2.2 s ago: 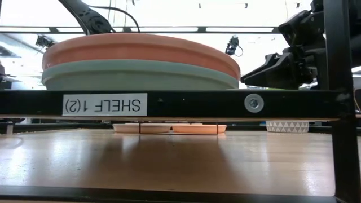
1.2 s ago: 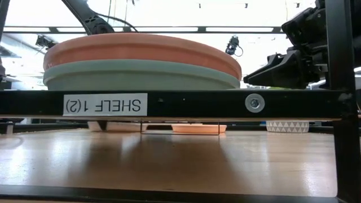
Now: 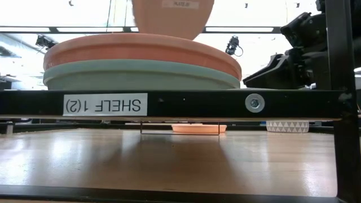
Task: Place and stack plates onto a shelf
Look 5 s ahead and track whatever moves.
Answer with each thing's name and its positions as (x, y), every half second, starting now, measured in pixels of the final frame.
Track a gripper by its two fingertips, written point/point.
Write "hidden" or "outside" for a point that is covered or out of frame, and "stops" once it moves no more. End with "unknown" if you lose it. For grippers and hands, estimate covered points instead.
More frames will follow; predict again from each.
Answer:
beige plate: (173, 5) (132, 12) (135, 57) hidden hidden (134, 61) (139, 63) (139, 66) stops
coral red plate: (143, 63) (143, 63) (140, 71) (136, 75) (136, 75) (137, 75) (142, 75) (140, 74) (136, 74) stops
robot's left gripper: outside outside outside (114, 12)/outside (117, 60)/(109, 53) (112, 78)/(105, 72) (108, 64)/(98, 54) (110, 38)/(99, 24) (86, 75)/(74, 66) (93, 37)/(80, 24) (85, 43)/(78, 37)
robot's right gripper: (245, 84)/(243, 82) (244, 85)/(243, 82) (243, 84)/(243, 81) (243, 84)/(242, 81) (237, 63)/(231, 65) (201, 79)/(196, 79) (214, 72)/(207, 73) (212, 81)/(207, 79) (213, 83)/(209, 81) (233, 97)/(231, 93) (238, 102)/(238, 99)

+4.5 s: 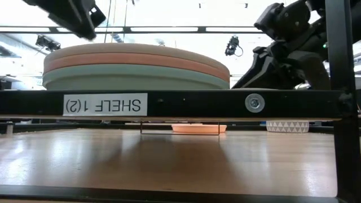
light orange plate: (199, 129) (199, 129) (199, 129) (203, 129) (212, 129) (220, 129) hidden hidden hidden (221, 34) (188, 16)
robot's left gripper: (93, 37)/(80, 24) (85, 43)/(78, 37) (82, 31)/(73, 25) (78, 30)/(70, 24) (75, 32)/(67, 25) (73, 32)/(65, 24) (69, 30)/(60, 22) (68, 30)/(60, 22) (71, 23)/(63, 13) stops
robot's right gripper: (233, 97)/(231, 93) (238, 102)/(238, 99) (234, 106)/(234, 104) (219, 102)/(220, 102) (217, 130)/(219, 129) (254, 118)/(256, 118) (241, 117)/(239, 115) (247, 134)/(245, 131) (242, 101)/(241, 100) (232, 29)/(232, 29) outside

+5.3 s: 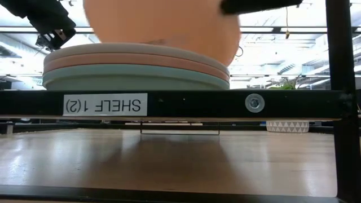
light orange plate: (162, 20) (139, 52) (138, 57) stops
robot's left gripper: (72, 24)/(65, 13) (73, 29)/(66, 20) (72, 29)/(65, 19) (73, 33)/(66, 24) (82, 19)/(75, 13) (75, 19)/(68, 12) (70, 20)/(63, 14) (72, 25)/(65, 21) (75, 26)/(69, 23) (83, 33)/(77, 30) (84, 36)/(79, 30)
robot's right gripper: (225, 5)/(224, 5) (206, 4)/(192, 9) (208, 53)/(197, 55) (228, 5)/(218, 11) outside/(245, 7) outside outside/(284, 7) (288, 28)/(284, 33) (276, 46)/(276, 48) (277, 55)/(278, 57) (276, 55)/(278, 57)

